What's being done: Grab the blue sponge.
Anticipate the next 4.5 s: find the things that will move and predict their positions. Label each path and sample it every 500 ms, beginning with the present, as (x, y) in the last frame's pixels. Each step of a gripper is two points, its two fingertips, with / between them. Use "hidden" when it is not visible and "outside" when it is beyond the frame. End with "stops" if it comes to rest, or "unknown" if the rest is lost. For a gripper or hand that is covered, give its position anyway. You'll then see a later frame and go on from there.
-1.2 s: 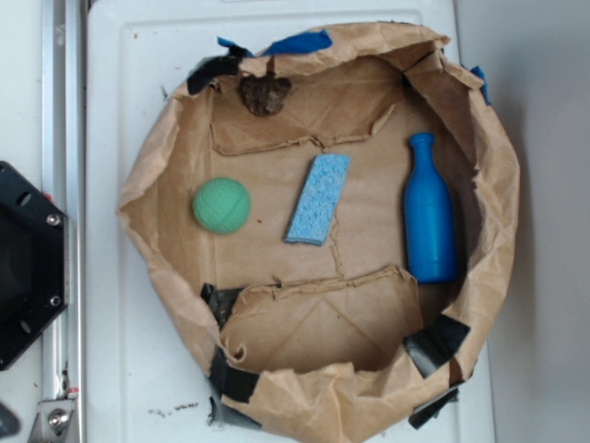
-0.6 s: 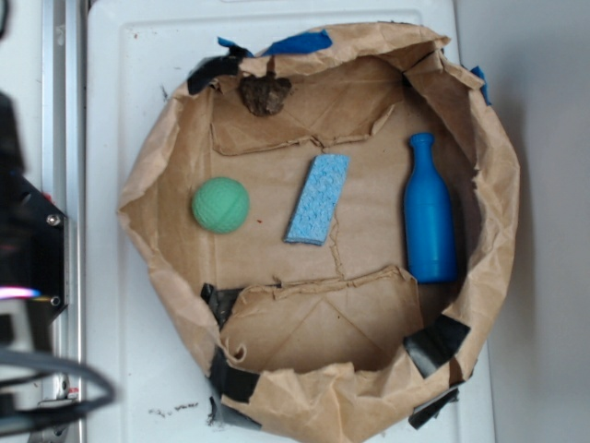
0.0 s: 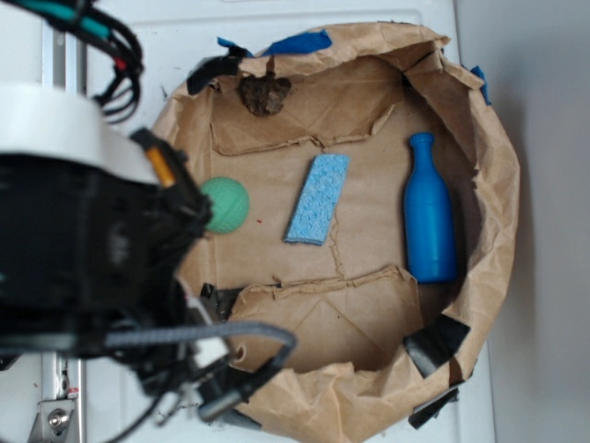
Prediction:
robot's right gripper: (144, 221)/(199, 339) (111, 236)/(197, 320) (141, 220)/(227, 298) (243, 200)/(327, 267) (306, 204)/(381, 265) (295, 205)/(358, 263) (298, 190)/(355, 245) (291, 183)/(346, 238) (292, 198)/(345, 250) (275, 215)/(311, 252)

